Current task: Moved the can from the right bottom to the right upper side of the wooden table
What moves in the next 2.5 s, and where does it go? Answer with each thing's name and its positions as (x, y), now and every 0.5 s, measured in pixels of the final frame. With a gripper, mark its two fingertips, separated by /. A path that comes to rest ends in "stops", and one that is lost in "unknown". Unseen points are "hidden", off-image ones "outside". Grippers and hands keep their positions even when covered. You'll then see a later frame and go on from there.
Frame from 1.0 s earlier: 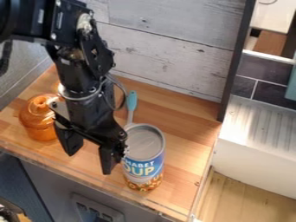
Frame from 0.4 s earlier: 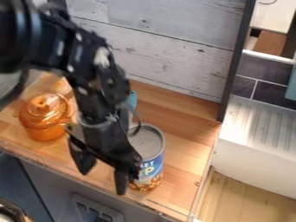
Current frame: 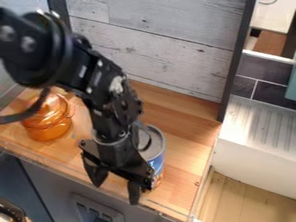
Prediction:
alphabet soup can: (143, 157) (146, 153) (159, 137) (171, 123) (178, 107) (181, 101)
black robot gripper: (98, 186)/(134, 204) (113, 180)/(149, 193) (135, 158)/(170, 167) (148, 146)/(183, 153) (156, 127)/(190, 133) (157, 119)/(192, 124)

